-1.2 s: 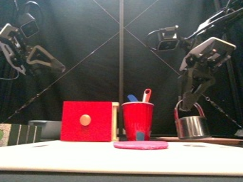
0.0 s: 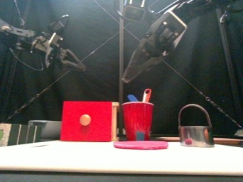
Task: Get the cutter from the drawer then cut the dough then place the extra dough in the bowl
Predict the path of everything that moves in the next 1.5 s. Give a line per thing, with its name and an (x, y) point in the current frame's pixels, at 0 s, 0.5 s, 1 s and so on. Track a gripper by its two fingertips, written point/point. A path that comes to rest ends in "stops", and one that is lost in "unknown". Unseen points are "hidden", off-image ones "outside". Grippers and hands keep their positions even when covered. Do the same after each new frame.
robot's left gripper: (81, 68)/(82, 66) (88, 81)/(89, 81) (102, 104)/(102, 104) (100, 110)/(100, 110)
robot's right gripper: (134, 71)/(130, 76) (98, 92)/(98, 92) (82, 105)/(83, 105) (76, 111)/(77, 111)

